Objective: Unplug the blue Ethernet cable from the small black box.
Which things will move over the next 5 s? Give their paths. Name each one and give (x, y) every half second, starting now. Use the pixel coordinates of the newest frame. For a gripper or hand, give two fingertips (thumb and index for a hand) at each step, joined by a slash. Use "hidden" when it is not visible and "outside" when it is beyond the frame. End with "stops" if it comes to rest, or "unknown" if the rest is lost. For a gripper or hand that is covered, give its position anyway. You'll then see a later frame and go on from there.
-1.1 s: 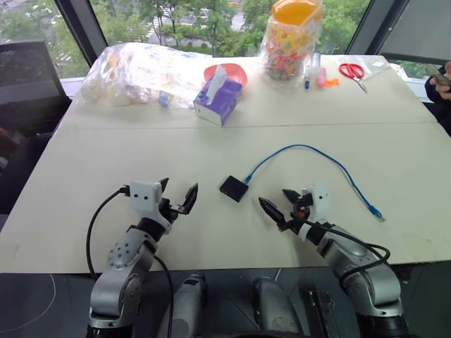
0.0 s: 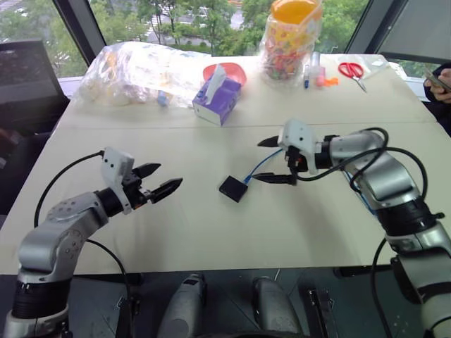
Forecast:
small black box: (234, 189) (229, 187) (222, 186) (214, 171) (211, 153) (207, 136) (201, 140) (195, 144) (194, 145) (195, 148) (197, 151)
blue Ethernet cable: (322, 158) (318, 157) (312, 155) (306, 153) (301, 154) (295, 154) (294, 158) (294, 164) (294, 167) (295, 170) (296, 173)
left gripper: (161, 164)/(183, 178) (166, 160)/(188, 175) (170, 159)/(192, 175) (178, 153)/(199, 168) (193, 144)/(207, 157) (207, 136)/(215, 145) (207, 141)/(212, 151) (202, 145)/(206, 155) (201, 146)/(205, 156) (203, 150)/(207, 160) (204, 153)/(209, 163)
right gripper: (252, 176)/(257, 145) (243, 181)/(242, 159) (236, 182)/(233, 173) (230, 170)/(226, 167) (227, 152)/(225, 154) (223, 134)/(224, 141) (226, 148)/(227, 128) (226, 158)/(227, 135) (221, 158)/(223, 147) (217, 161)/(219, 151) (213, 163)/(216, 156)
human hand: (438, 77)/(426, 83) (429, 75)/(417, 81) (419, 72)/(407, 78) (417, 72)/(405, 78) (419, 74)/(408, 80) (421, 75)/(410, 82) (421, 75)/(410, 82) stops

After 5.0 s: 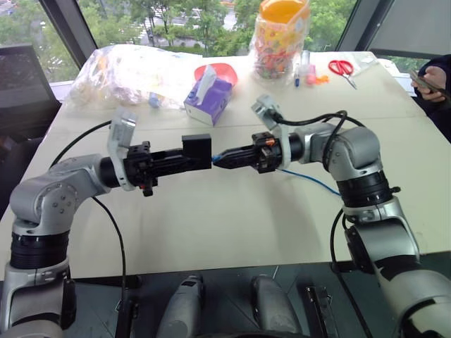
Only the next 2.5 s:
small black box: (197, 151) (197, 150) (198, 151) (200, 151) (202, 152) (216, 158)
blue Ethernet cable: (296, 173) (296, 173) (298, 171) (307, 162) (316, 153) hidden
left gripper: (204, 153)/(209, 163) (204, 152)/(209, 163) (205, 152)/(210, 163) (206, 152)/(211, 162) (208, 153)/(212, 162) (218, 158)/(223, 167)
right gripper: (213, 163)/(216, 156) (212, 163)/(214, 152) (215, 163)/(215, 149) (231, 149)/(232, 139) (248, 134)/(249, 129) (257, 123)/(259, 120)

